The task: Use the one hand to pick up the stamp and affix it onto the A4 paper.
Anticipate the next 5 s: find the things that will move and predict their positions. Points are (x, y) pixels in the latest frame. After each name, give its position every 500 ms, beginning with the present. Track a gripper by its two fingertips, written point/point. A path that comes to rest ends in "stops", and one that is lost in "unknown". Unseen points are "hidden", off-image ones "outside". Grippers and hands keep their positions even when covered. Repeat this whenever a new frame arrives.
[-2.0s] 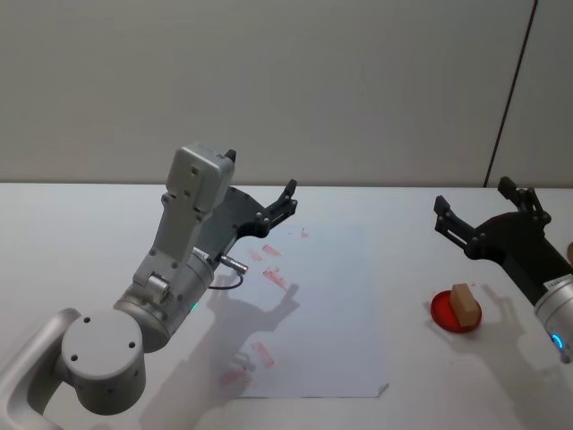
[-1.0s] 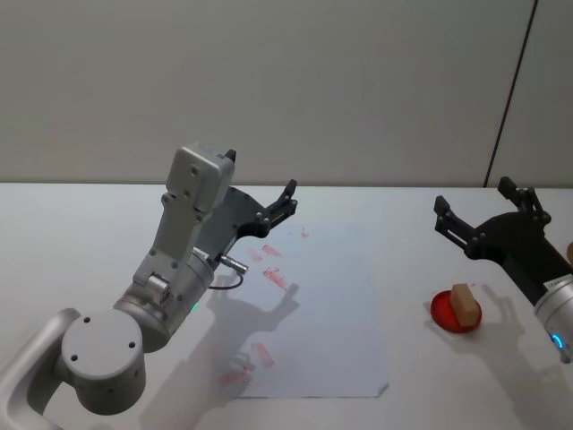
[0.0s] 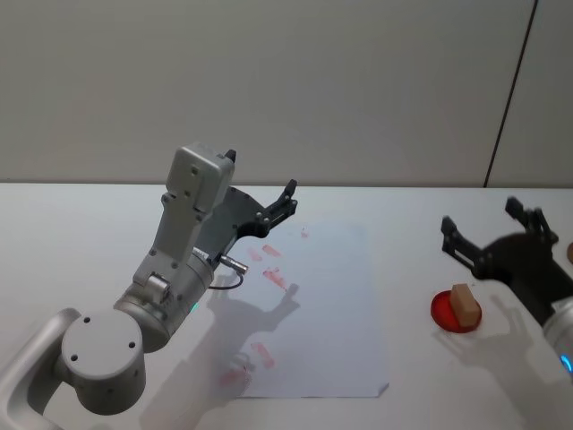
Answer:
wooden block stamp: (465, 305) (465, 305) (465, 305) (465, 305) (465, 305) (465, 305) (464, 304) (463, 303) (462, 302) (473, 302) (483, 305)
round red ink pad: (456, 311) (456, 311) (456, 311) (456, 311) (456, 311) (456, 311) (457, 310) (464, 306) (467, 305) (477, 305) (486, 308)
robot's right gripper: (444, 226)/(504, 207) (460, 280)/(520, 263) (449, 298)/(507, 283) (438, 317)/(493, 305) (434, 319)/(488, 307) (430, 317)/(484, 304) (434, 315)/(478, 304) (447, 312)/(465, 307) (450, 312)/(463, 308) (461, 312)/(473, 309) (472, 317)/(485, 315)

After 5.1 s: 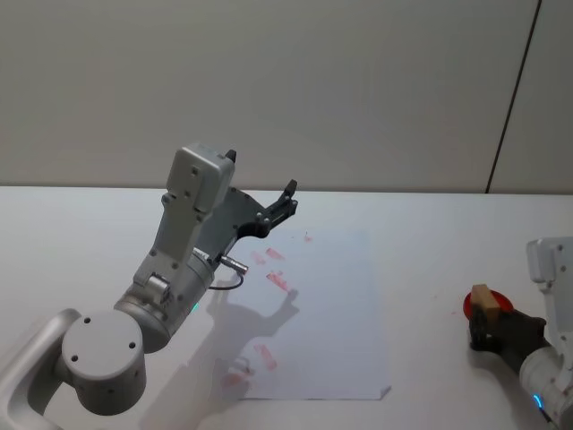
wooden block stamp: (485, 305) (483, 298) (465, 248) (439, 210) (385, 241) (346, 296) (336, 325) (336, 327) (334, 316) (334, 269) (371, 221)
round red ink pad: (488, 309) (484, 305) (481, 303) stops
white A4 paper: (300, 312) (297, 308) (297, 308) (297, 308) (297, 308) (297, 308) (297, 309) (295, 311) (293, 306) (291, 299) (292, 301)
robot's right gripper: (473, 318)/(486, 316) (472, 310)/(485, 308) (459, 254)/(473, 251) (429, 216)/(442, 211) (370, 253)/(381, 246) (335, 313)/(344, 304) (330, 342)/(339, 333) (330, 350)/(340, 341) (329, 342)/(338, 333) (321, 276)/(331, 268) (360, 229)/(372, 223)

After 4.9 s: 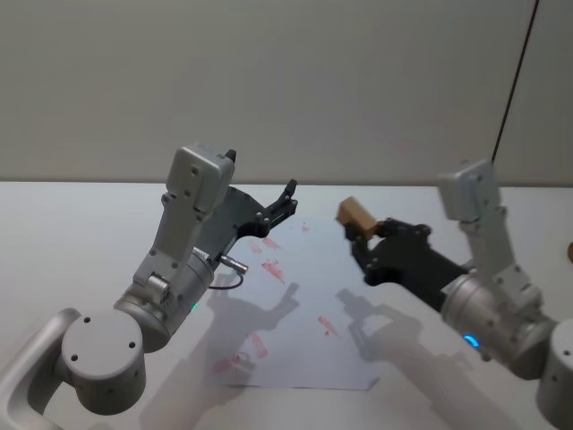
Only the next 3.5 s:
wooden block stamp: (357, 219) (426, 228) (464, 248) (476, 264) (481, 279) (484, 290) stops
robot's right gripper: (344, 235)/(356, 227) (417, 242)/(429, 236) (460, 262)/(472, 257) (468, 278)/(480, 273) (472, 293)/(484, 289) (467, 299)/(491, 290) (457, 304)/(503, 287) (452, 300)/(505, 281)

